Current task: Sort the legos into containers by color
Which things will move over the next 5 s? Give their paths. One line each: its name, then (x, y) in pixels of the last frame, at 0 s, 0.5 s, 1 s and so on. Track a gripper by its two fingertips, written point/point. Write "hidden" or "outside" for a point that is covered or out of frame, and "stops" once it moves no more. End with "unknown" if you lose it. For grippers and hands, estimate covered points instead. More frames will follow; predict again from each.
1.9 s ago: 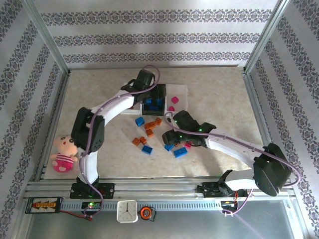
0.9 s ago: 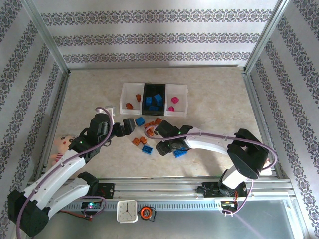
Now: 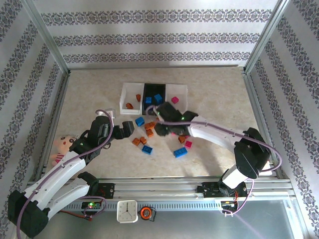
long blue lego brick: (180, 152) (180, 152) (180, 152) (180, 152) (180, 152) hidden hidden hidden hidden (151, 95) (151, 95)
robot's left gripper: (115, 126)/(131, 124) (117, 133)/(133, 131) (121, 135)/(136, 133) stops
robot's right gripper: (159, 129)/(163, 127) (154, 99)/(159, 98) (148, 92)/(158, 90) (161, 114)/(172, 111) (175, 154)/(187, 150) (175, 157)/(188, 152) (173, 153)/(182, 149) (155, 105)/(165, 103) (148, 97)/(160, 94) (163, 103)/(176, 100) (196, 129)/(207, 131)

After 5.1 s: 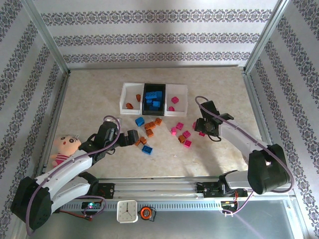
pink lego brick: (202, 132) (202, 132) hidden hidden hidden (176, 97) (176, 97) (176, 97) hidden hidden (174, 96)
pink lego brick: (173, 130) (173, 130) (173, 130) (173, 130) (173, 130) (173, 130) hidden hidden hidden hidden (178, 99)
robot's left gripper: (121, 136)/(137, 134) (122, 136)/(137, 134) (121, 135)/(136, 133) (121, 135)/(136, 134) (121, 135)/(136, 134) (153, 127)/(165, 129) (169, 130)/(178, 133) (171, 130)/(174, 131) (174, 96)/(178, 96) (173, 94)/(183, 95) (154, 97)/(170, 100)
robot's right gripper: (199, 127)/(209, 130) (200, 131)/(207, 133) (187, 118)/(191, 119) (172, 98)/(177, 98) (174, 98)/(185, 97) (193, 118)/(205, 120) (199, 120)/(210, 122) (199, 121)/(210, 123) (199, 124)/(210, 126) (198, 126)/(210, 130) (191, 125)/(201, 129)

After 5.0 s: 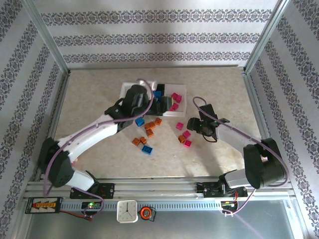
robot's left gripper: (154, 96)/(171, 99) (121, 126)/(138, 127) (116, 134)/(133, 135) (117, 135)/(134, 135) (126, 139)/(141, 140) (131, 137)/(142, 139) (128, 145)/(138, 147) (133, 141)/(141, 143) (134, 139)/(139, 140) (130, 96)/(135, 95) (127, 92)/(137, 90)
robot's right gripper: (191, 125)/(201, 129) (193, 123)/(197, 124) (178, 97)/(181, 97) (170, 94)/(181, 95) (173, 113)/(184, 112) (176, 115)/(187, 115) (178, 116)/(190, 116) (182, 115)/(193, 116) stops

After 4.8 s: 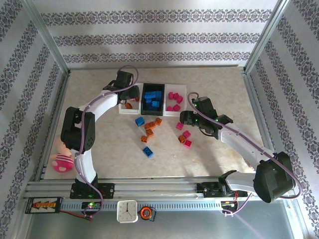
orange lego brick: (144, 139) (144, 139) (144, 139) hidden hidden hidden hidden (135, 104) stops
robot's left gripper: (127, 93)/(136, 92) (129, 104)/(142, 103) (138, 132)/(150, 134) (141, 138)/(149, 141) (140, 128)/(144, 129) (126, 97)/(131, 97) (123, 93)/(136, 92) (108, 109)/(125, 105) (103, 120)/(120, 115) (105, 119)/(122, 115) (111, 121)/(126, 117)
robot's right gripper: (183, 116)/(194, 117) (182, 117)/(193, 118) (180, 120)/(191, 120) (180, 120)/(191, 120) (180, 119)/(191, 120) (180, 122)/(192, 122) (174, 126)/(186, 125) (146, 154)/(156, 146) (145, 154)/(150, 149) (150, 138)/(153, 135) (149, 97)/(153, 96)

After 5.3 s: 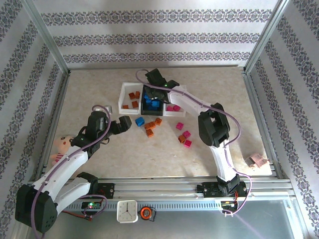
blue lego brick: (140, 121) (140, 121) (140, 121) hidden (140, 121) hidden hidden hidden hidden hidden (153, 106)
robot's left gripper: (114, 123)/(129, 120) (117, 125)/(131, 121) (127, 124)/(141, 123) (133, 118)/(146, 118) (133, 119)/(142, 120) (125, 127)/(138, 127) (126, 129)/(138, 130) (130, 127)/(137, 127) (146, 101)/(153, 101) (148, 100)/(159, 101) (142, 94)/(158, 95)
robot's right gripper: (151, 92)/(155, 91) (152, 87)/(162, 85) (156, 92)/(168, 90) (164, 101)/(177, 99) (166, 99)/(178, 98) (167, 100)/(179, 99) (168, 100)/(181, 99) (171, 102)/(183, 101) (176, 105)/(189, 105) (179, 109)/(192, 109) (179, 126)/(191, 126)

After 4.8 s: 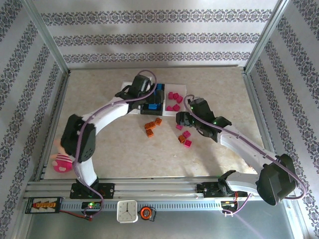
pink lego brick: (179, 126) (179, 126) (179, 126) hidden hidden hidden hidden hidden (169, 101) stops
pink lego brick: (187, 143) (187, 143) (187, 143) (187, 143) (187, 143) (187, 143) (187, 143) (187, 143) (188, 145) (190, 150) (192, 154)
robot's left gripper: (146, 95)/(161, 96) (134, 114)/(149, 114) (127, 124)/(142, 124) (124, 125)/(139, 125) (124, 126)/(139, 126) (124, 128)/(139, 127) (123, 127)/(139, 127) (122, 129)/(137, 128) stops
robot's right gripper: (179, 116)/(192, 116) (176, 136)/(188, 134) (175, 125)/(185, 124) (176, 128)/(181, 127) (168, 103)/(174, 102) (169, 98)/(178, 98) (173, 106)/(184, 105) (178, 141)/(187, 138) (178, 141)/(185, 139) (180, 140)/(184, 138) (176, 132)/(179, 131)

